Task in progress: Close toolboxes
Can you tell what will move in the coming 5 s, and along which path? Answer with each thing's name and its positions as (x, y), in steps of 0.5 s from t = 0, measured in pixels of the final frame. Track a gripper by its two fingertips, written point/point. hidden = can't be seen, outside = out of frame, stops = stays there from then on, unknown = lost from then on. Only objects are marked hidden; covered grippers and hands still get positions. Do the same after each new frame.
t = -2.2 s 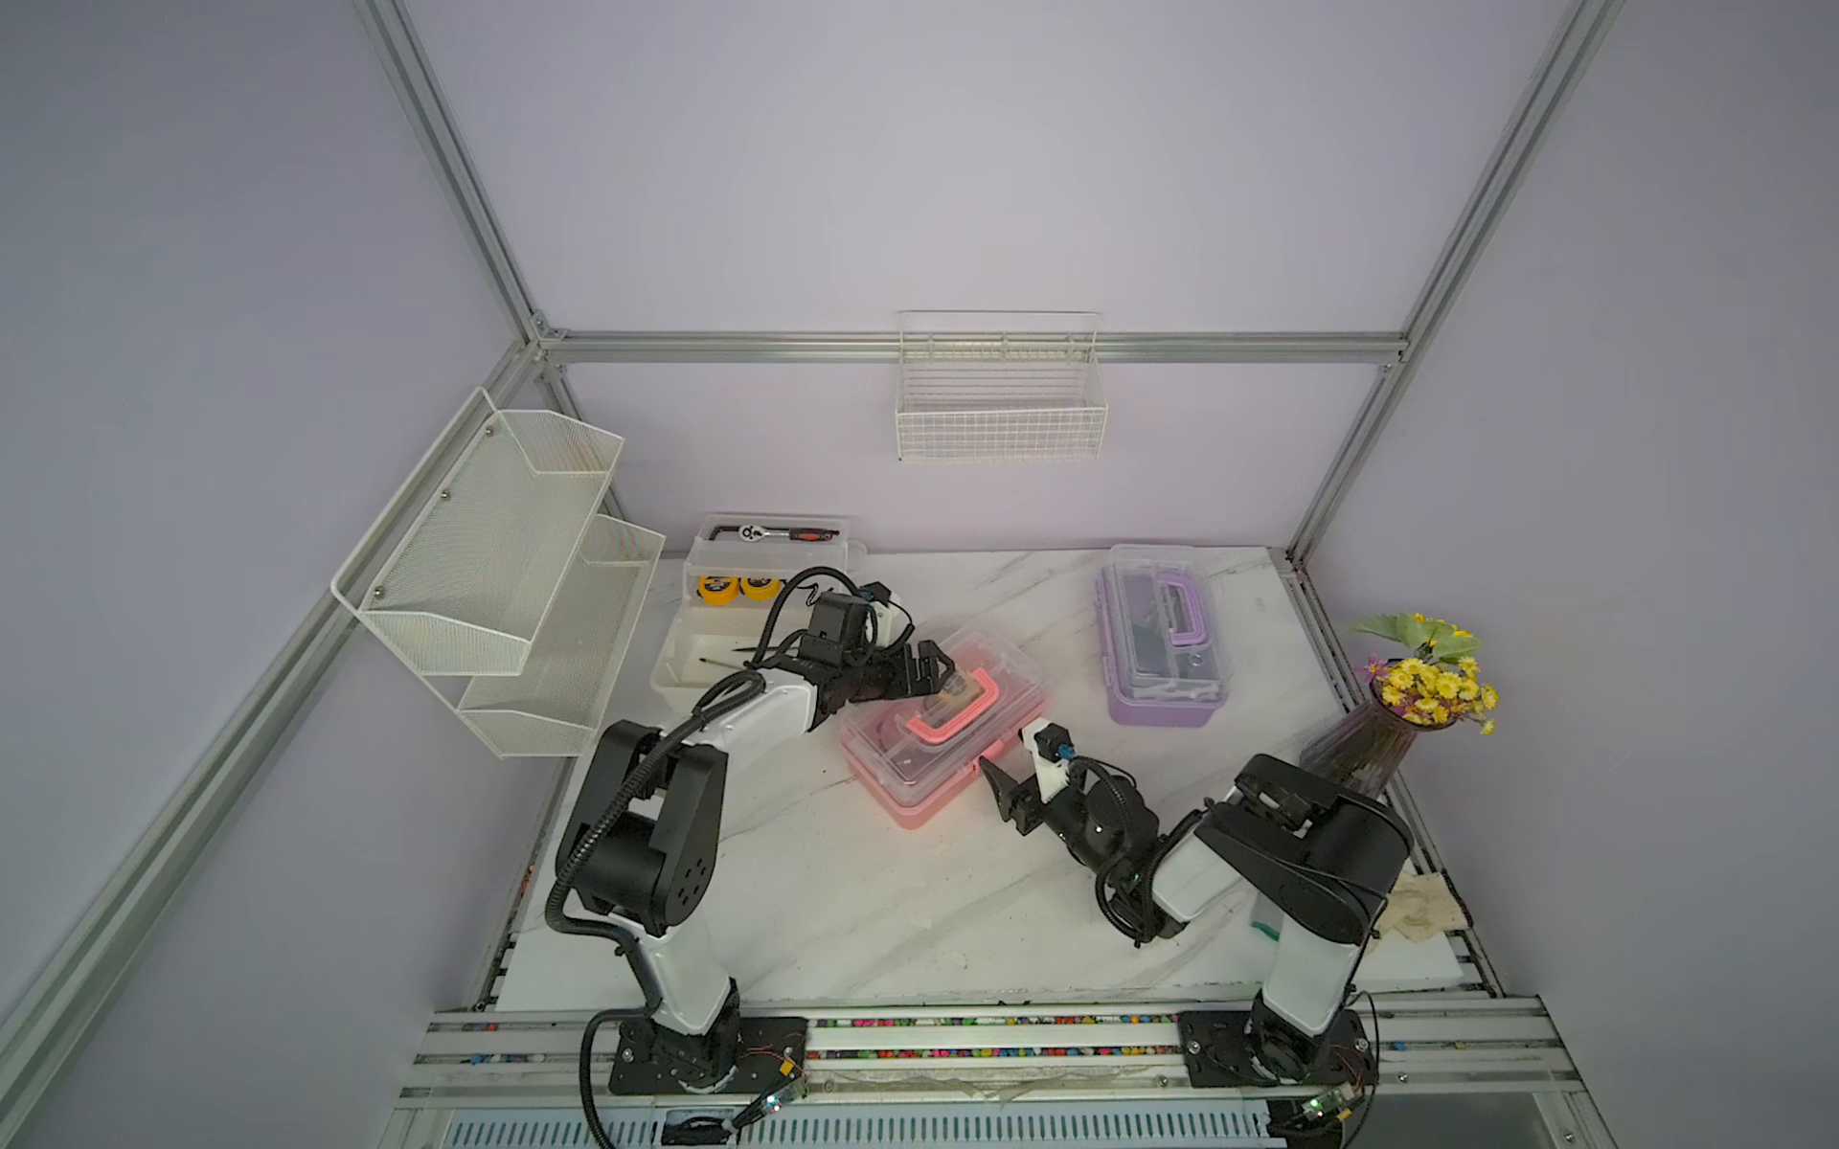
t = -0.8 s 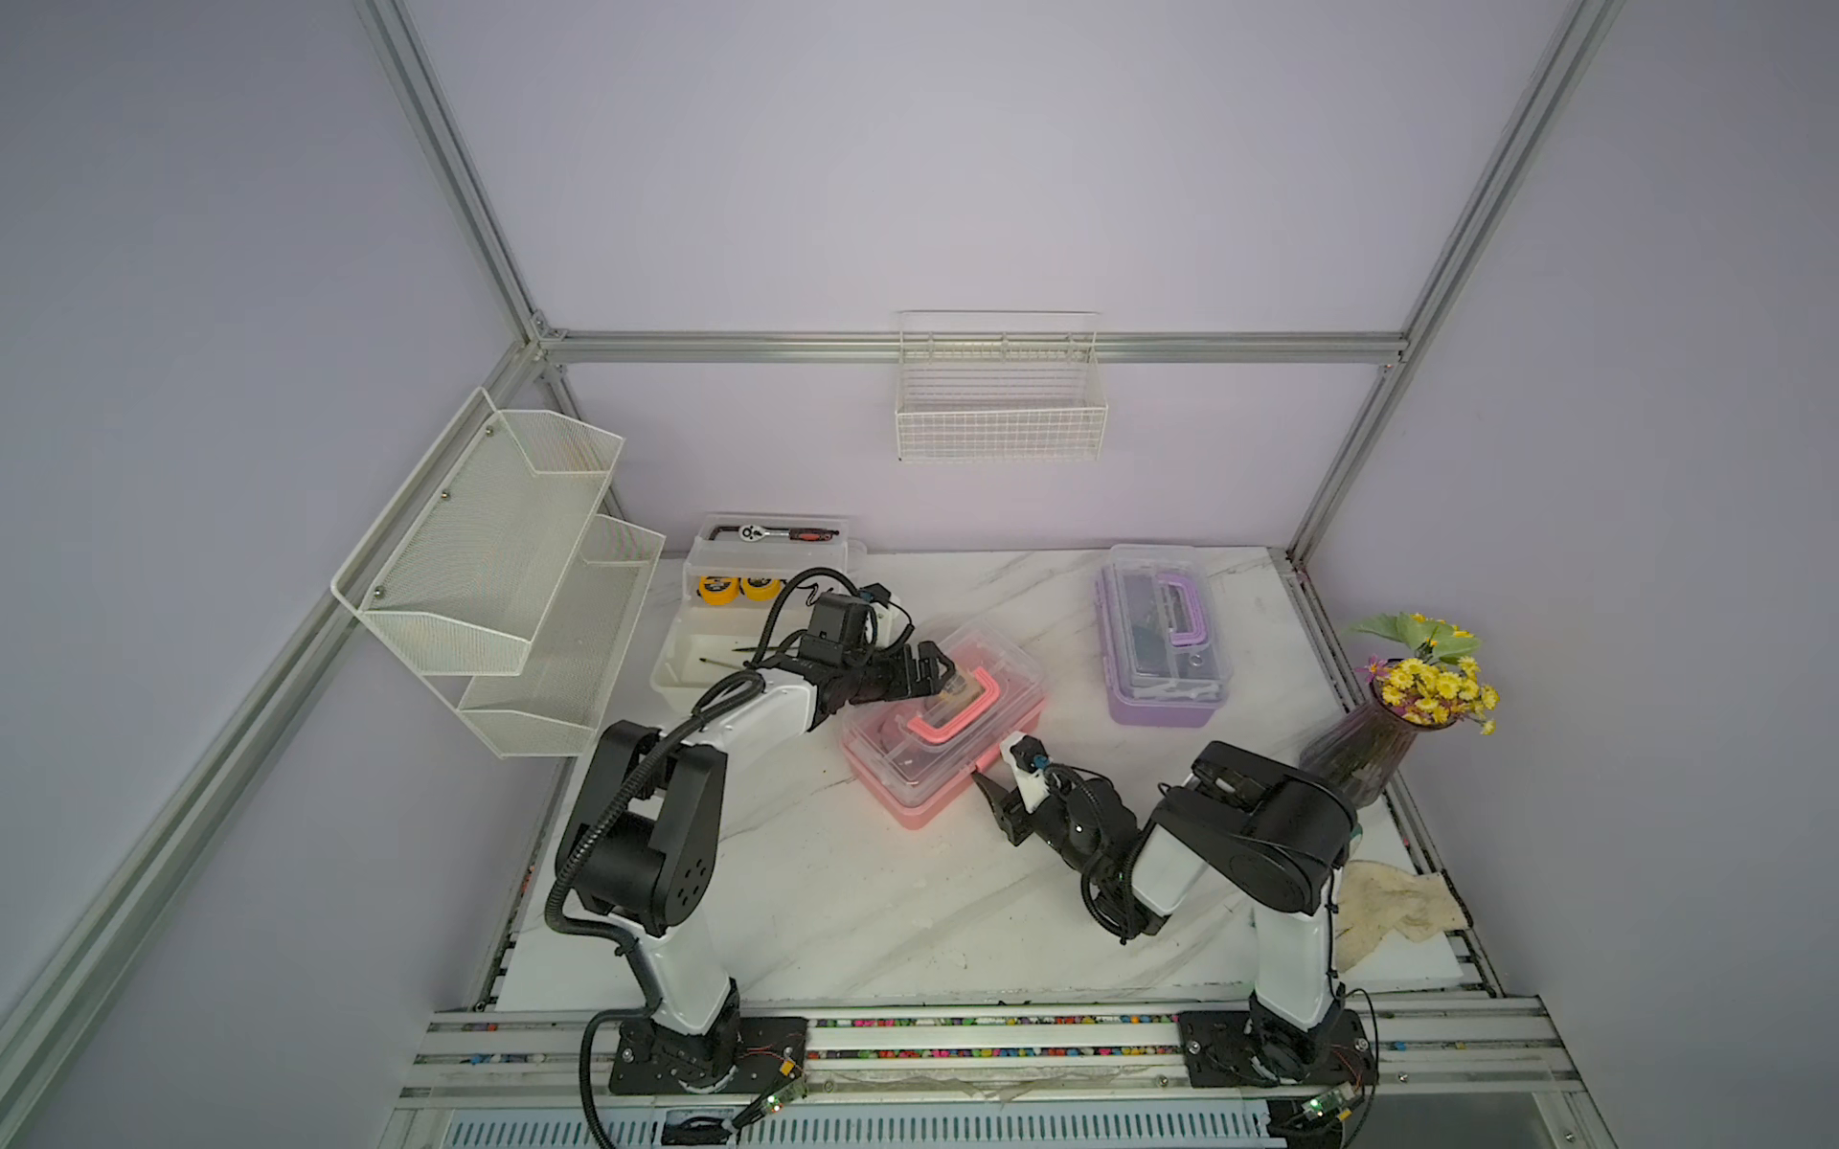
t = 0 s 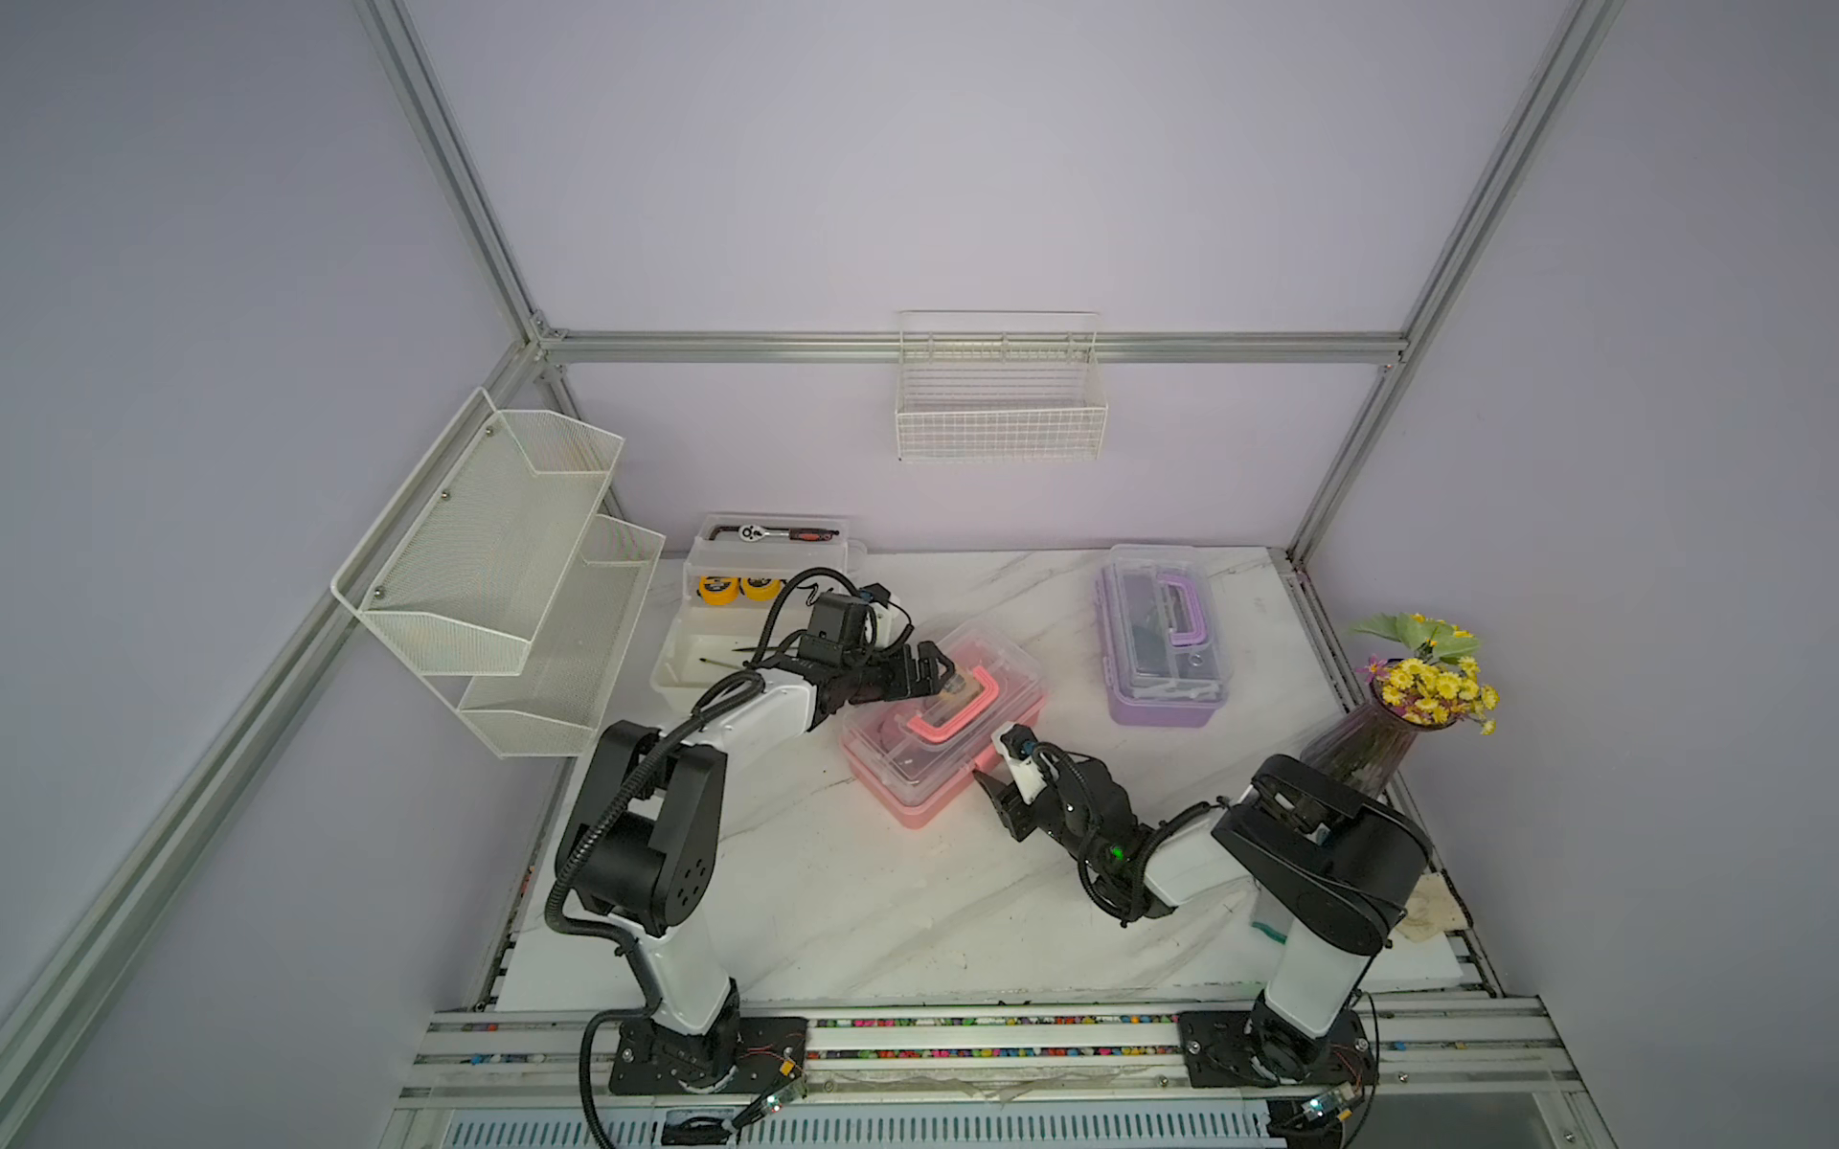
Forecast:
robot's right gripper: (977, 772)/(1002, 750) (980, 772)/(1005, 749) (978, 768)/(1003, 745) (974, 760)/(998, 738) (972, 760)/(997, 736) (986, 748)/(1026, 716) (1013, 729)/(1041, 727) (1005, 748)/(1022, 755) (1001, 759)/(1015, 767) (986, 767)/(999, 776) (979, 761)/(991, 768)

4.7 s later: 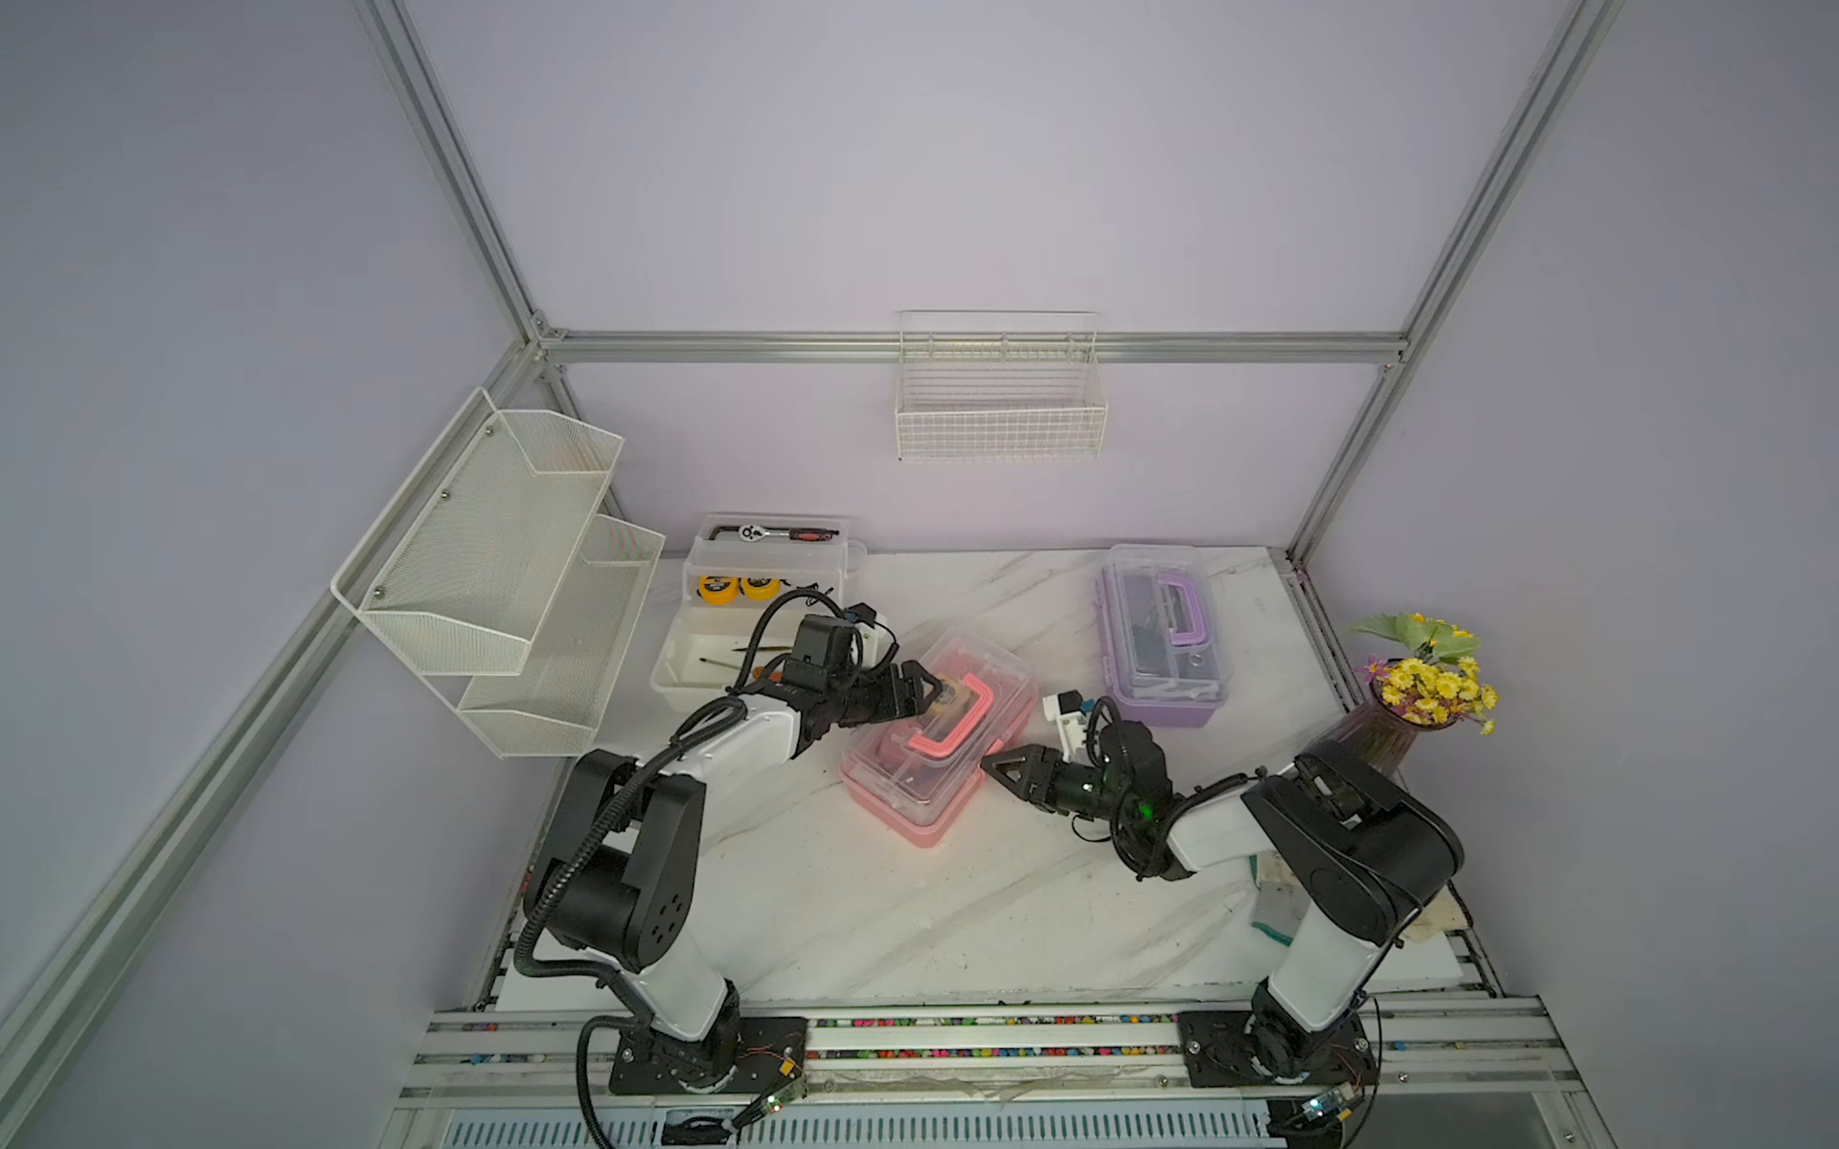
pink toolbox: (940, 738) (942, 735) (942, 737) (946, 729) (973, 703) (1054, 651) (1083, 639) stops
purple toolbox: (1161, 635) (1161, 635) (1161, 635) (1161, 635) (1166, 635) (1202, 633) (1227, 629) stops
white toolbox: (759, 620) (759, 620) (759, 620) (759, 620) (759, 620) (759, 620) (759, 620) (759, 620) (759, 620) (771, 629) (799, 652)
robot's left gripper: (897, 705)/(943, 695) (895, 705)/(948, 692) (851, 673)/(910, 656) (791, 667)/(853, 647) (793, 665)/(852, 643) (800, 662)/(857, 641) (802, 662)/(859, 642) (789, 689)/(850, 670) (818, 662)/(881, 655) (834, 684)/(897, 678) (901, 717)/(966, 718)
robot's right gripper: (982, 764)/(995, 771) (988, 747)/(1005, 751) (944, 725)/(980, 703) (882, 799)/(916, 750) (916, 751)/(954, 712) (999, 683)/(1047, 660) (1028, 658)/(1085, 647) (978, 645)/(1039, 639) (978, 656)/(1038, 648) (988, 664)/(1049, 656) (998, 658)/(1059, 652)

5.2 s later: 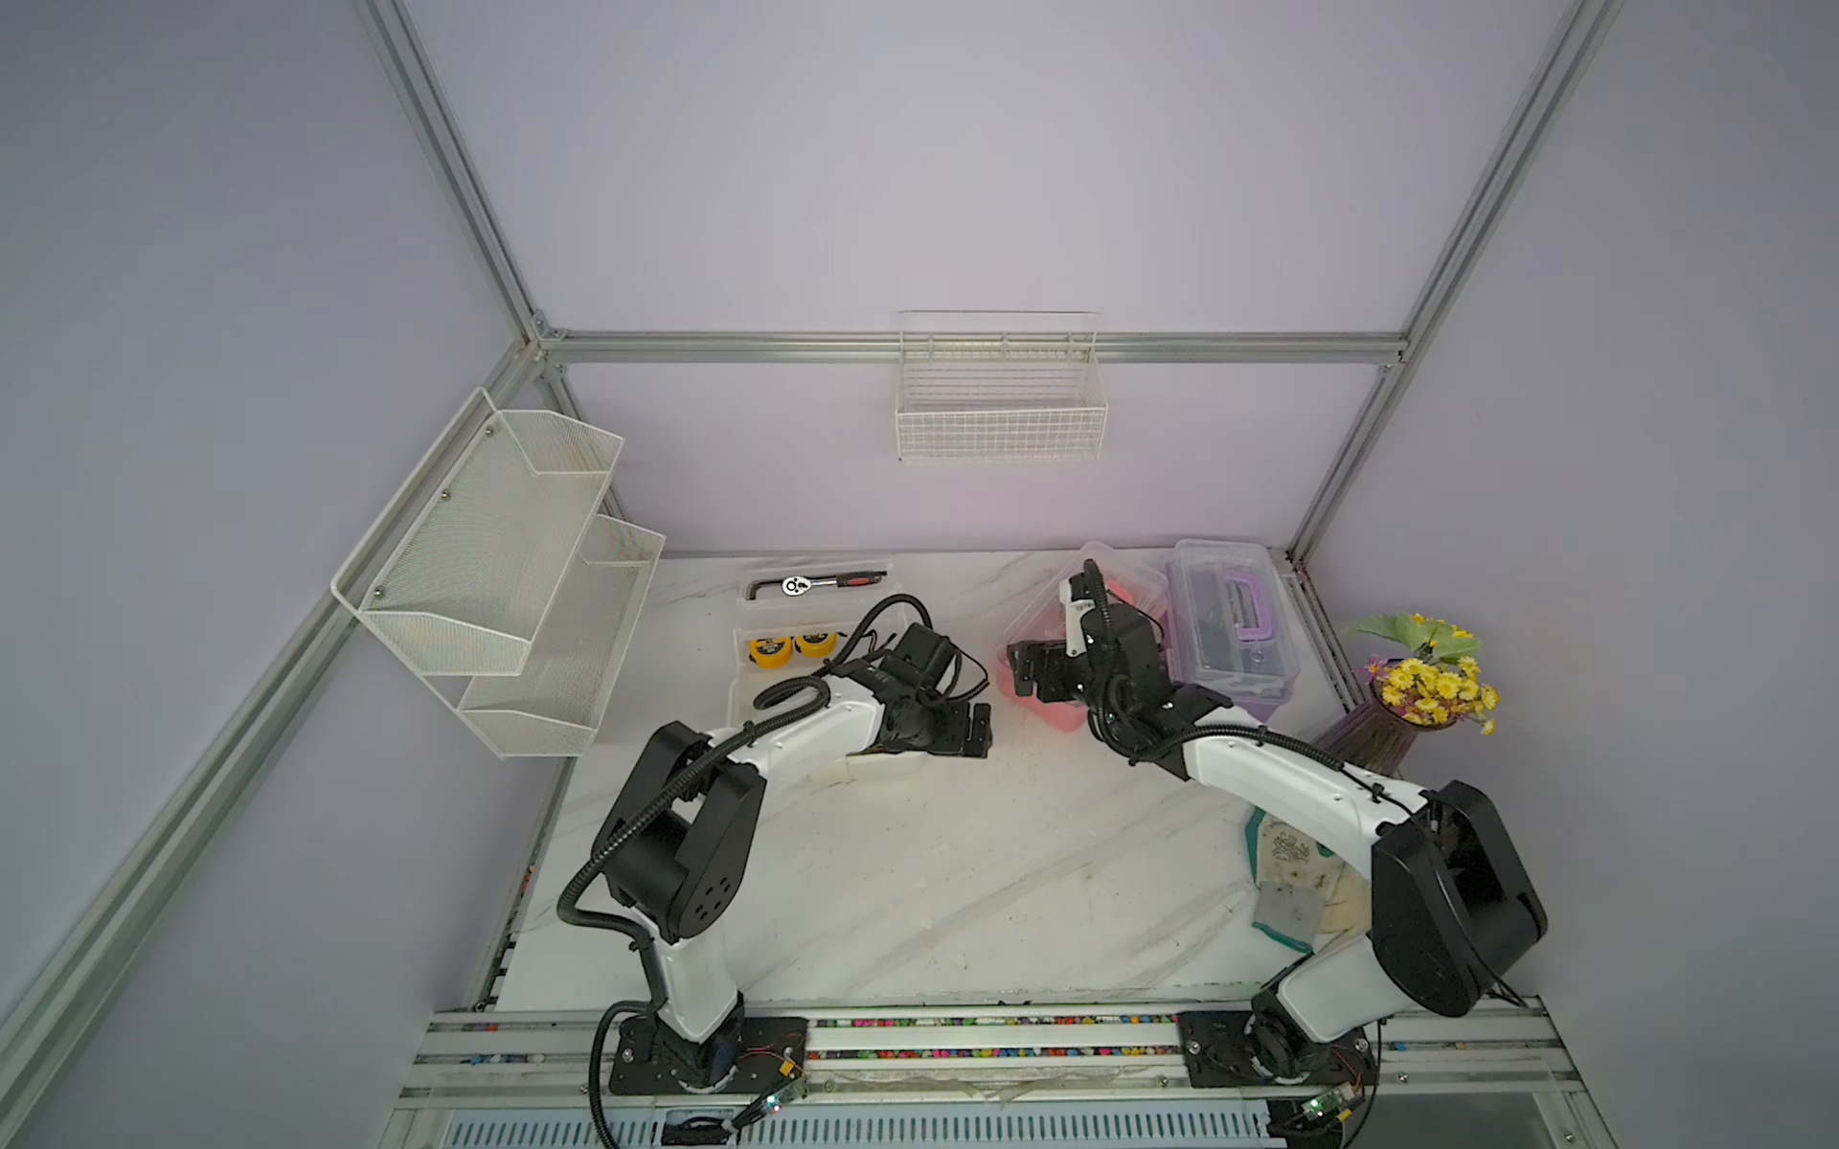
white toolbox: (822, 675) (849, 708) (857, 721) (856, 720) (854, 719) (853, 718) (851, 716) (851, 715) (854, 726) (863, 732) (887, 727)
robot's left gripper: (927, 743)/(993, 744) (950, 801)/(1019, 802) (873, 698)/(940, 684) (797, 667)/(860, 639) (776, 686)/(835, 653) (765, 689)/(824, 654) (751, 697)/(810, 660) (731, 698)/(789, 659) (731, 679)/(786, 642) (764, 714)/(814, 678) (807, 724)/(859, 691)
robot's right gripper: (1012, 648)/(1071, 645) (1036, 628)/(1074, 629) (988, 613)/(1011, 615) (954, 615)/(976, 617) (945, 631)/(968, 632) (934, 627)/(954, 628) (932, 625)/(945, 627) (933, 625)/(943, 626) (937, 637)/(948, 639) (942, 658)/(964, 660) (965, 647)/(990, 648)

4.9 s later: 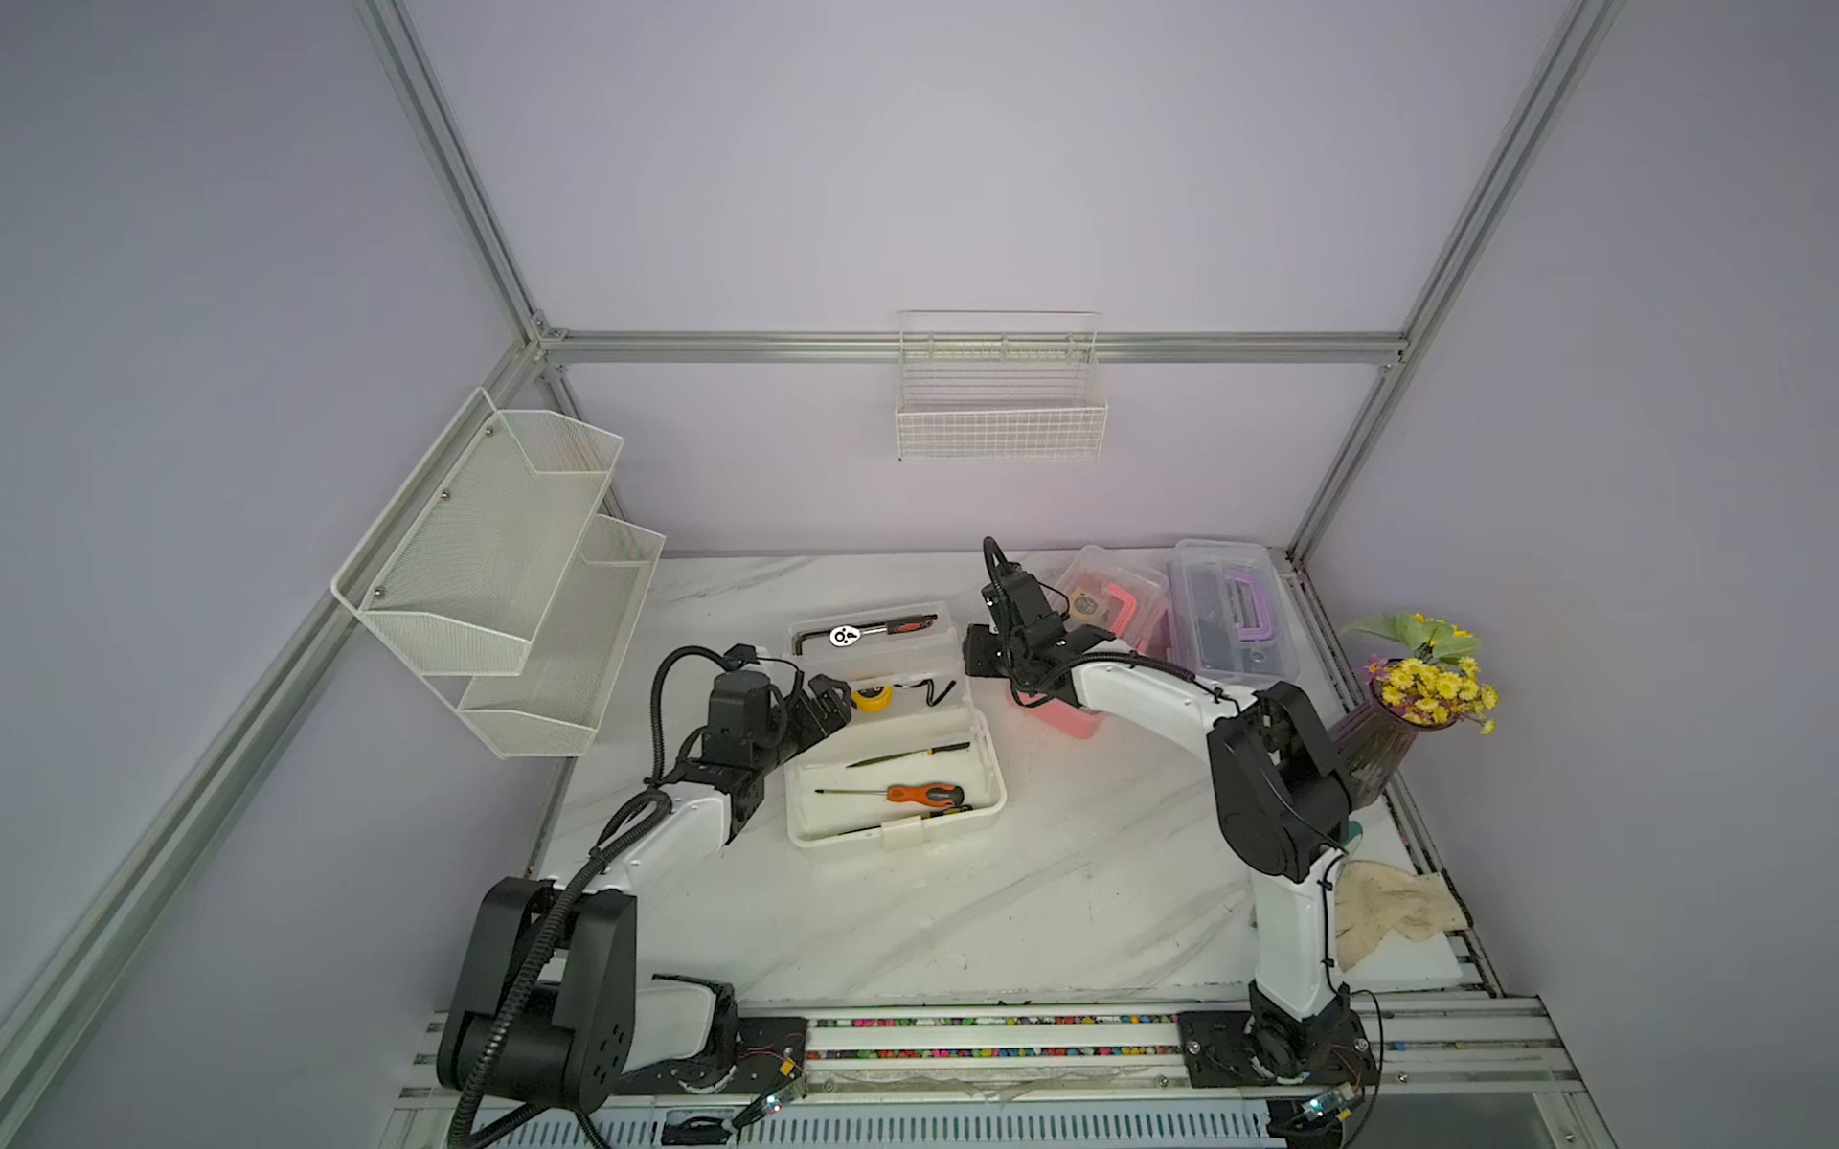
white toolbox: (885, 727) (902, 729) (908, 730) (908, 730) (908, 730) (908, 730) (908, 727) (909, 723) (922, 718) (916, 721) (902, 714)
robot's left gripper: (798, 721)/(850, 689) (813, 734)/(868, 703) (729, 690)/(782, 650) (749, 697)/(787, 671) (757, 685)/(781, 667) (768, 691)/(786, 677) (781, 691)/(793, 682) (787, 678)/(793, 674) (787, 673)/(792, 671) (776, 659)/(782, 657) (755, 675)/(763, 674)
robot's right gripper: (960, 647)/(985, 649) (977, 646)/(1003, 647) (990, 612)/(1024, 612) (987, 625)/(1050, 624) (986, 628)/(1048, 626) (984, 626)/(1046, 625) (984, 626)/(1045, 626) (989, 655)/(1049, 656) (1006, 738)/(1065, 746) (1007, 763)/(1044, 777) (980, 746)/(1011, 757)

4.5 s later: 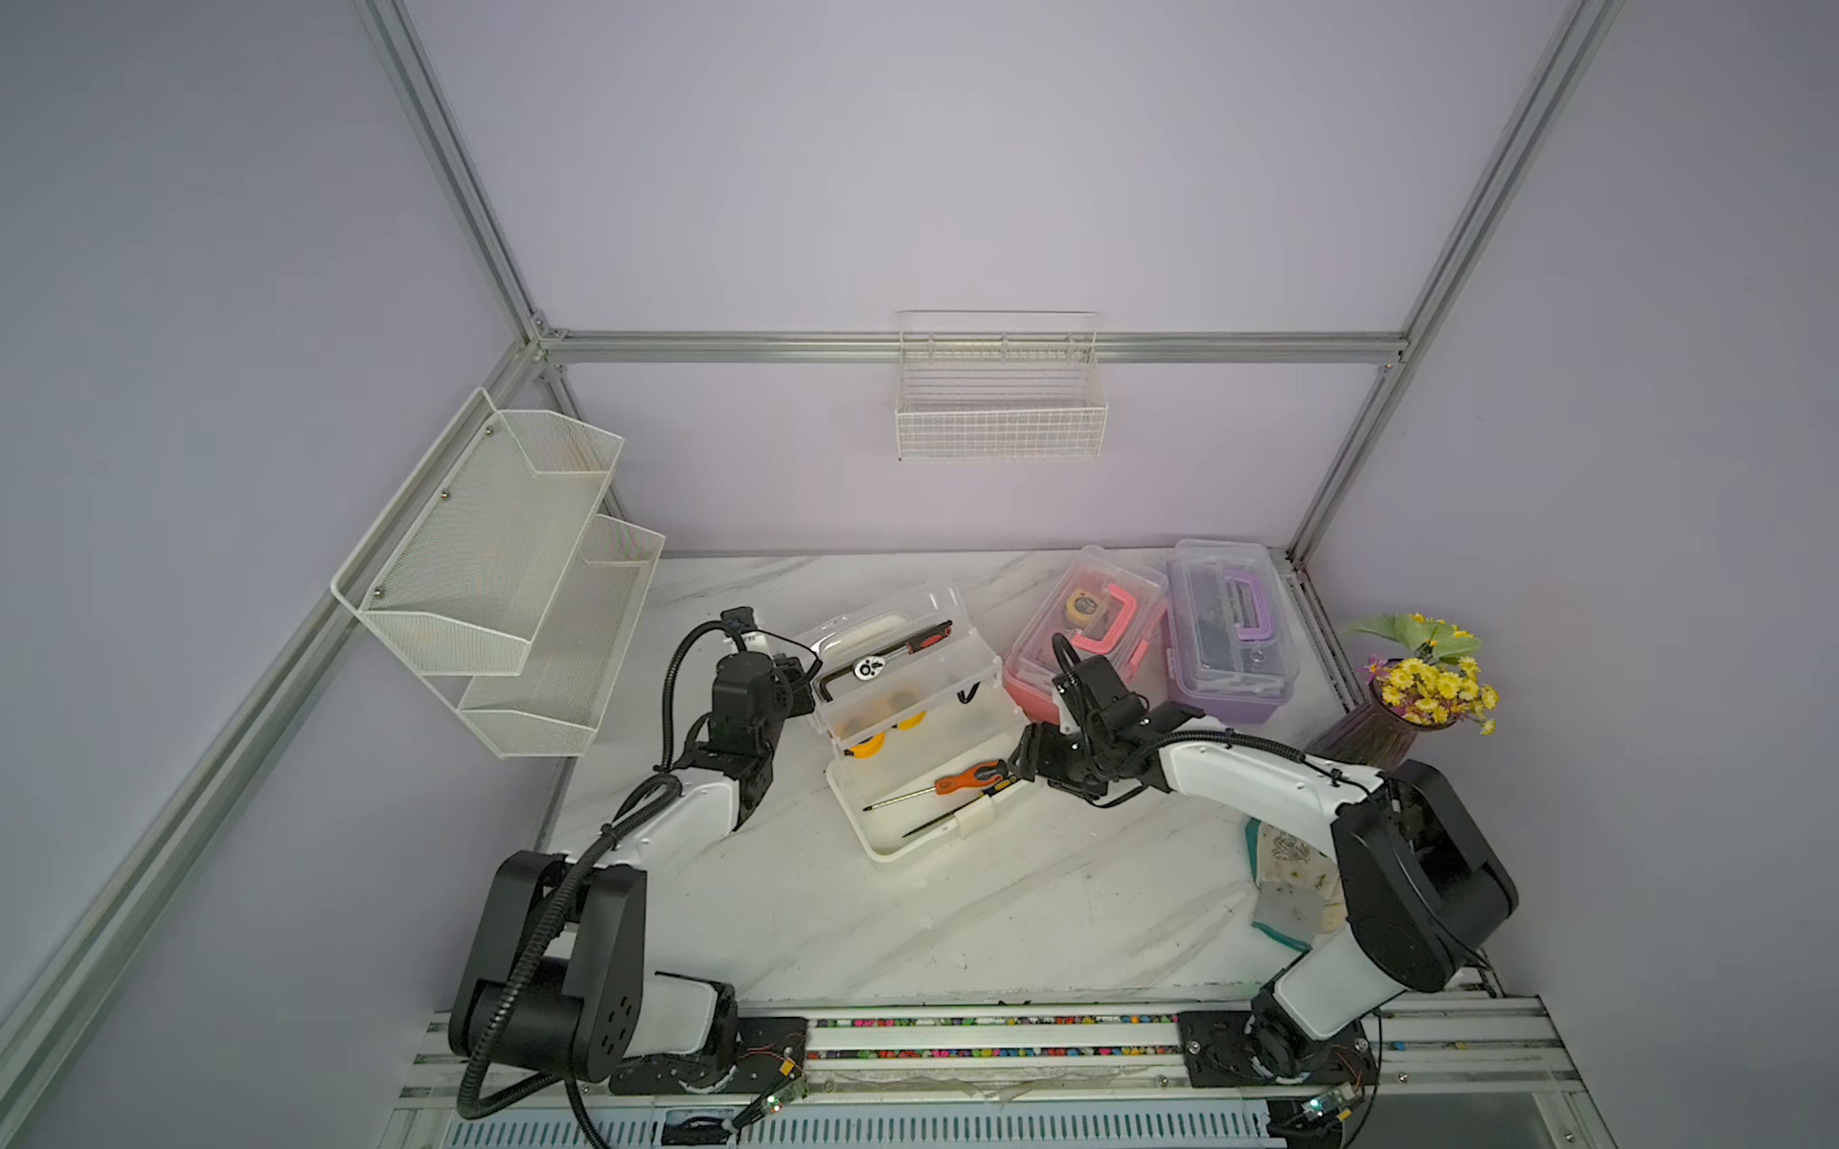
robot's left gripper: (777, 658)/(783, 657) (755, 674)/(762, 673) (771, 695)/(806, 691) (791, 730)/(857, 722) (809, 757)/(869, 741) (809, 753)/(870, 737) (825, 675)/(890, 658) (825, 655)/(882, 637) (829, 664)/(885, 647) stops
robot's right gripper: (1009, 765)/(1047, 779) (983, 748)/(1013, 760) (954, 710)/(986, 720) (954, 703)/(987, 714) (961, 703)/(997, 714) (998, 693)/(1038, 707) (1016, 712)/(1058, 714) (955, 762)/(990, 730) (922, 782)/(957, 746) (920, 770)/(955, 739) (940, 779)/(969, 756)

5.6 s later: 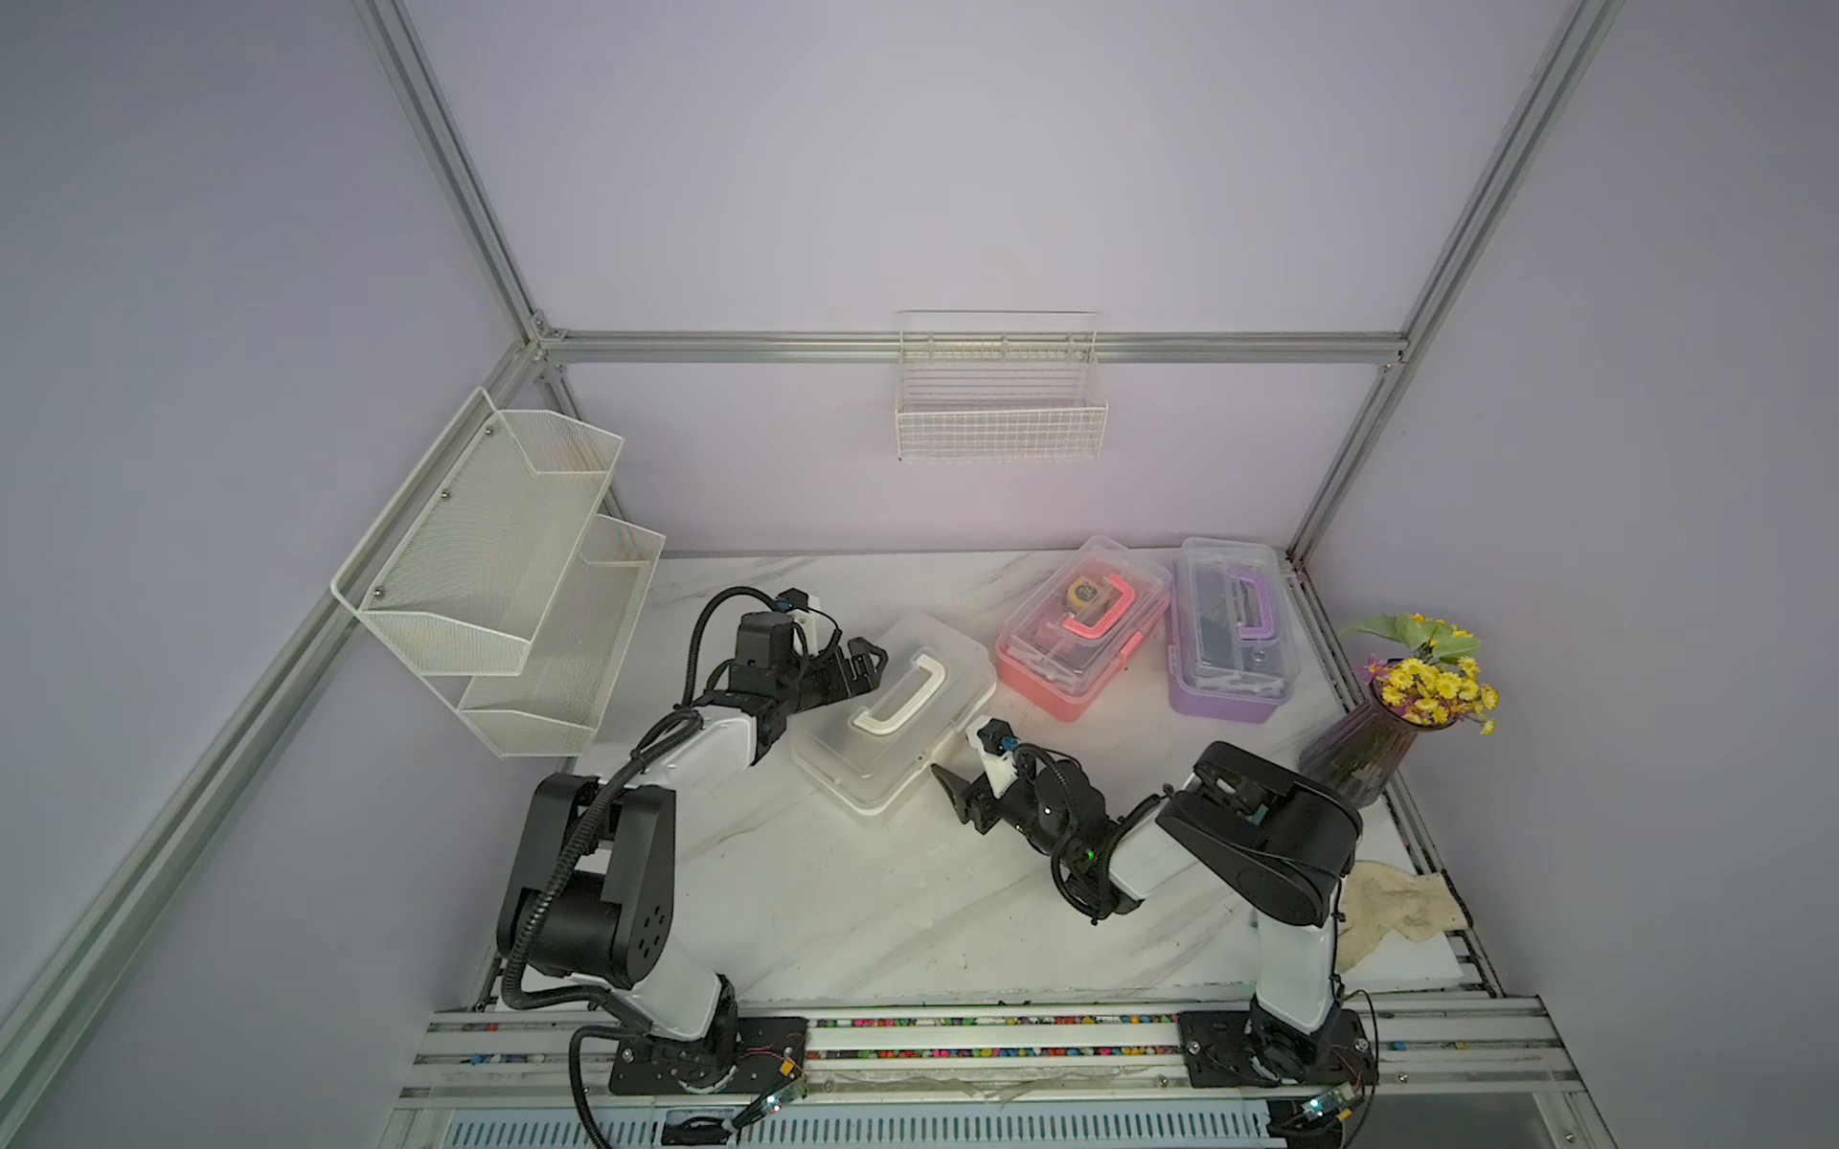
robot's right gripper: (934, 767)/(967, 738) (927, 749)/(960, 716) (923, 750)/(946, 721) (939, 755)/(971, 716) (922, 741)/(950, 702) (919, 747)/(947, 707) (921, 773)/(948, 732) (916, 749)/(948, 709) (918, 752)/(938, 725) (933, 767)/(955, 740) (953, 778)/(976, 752)

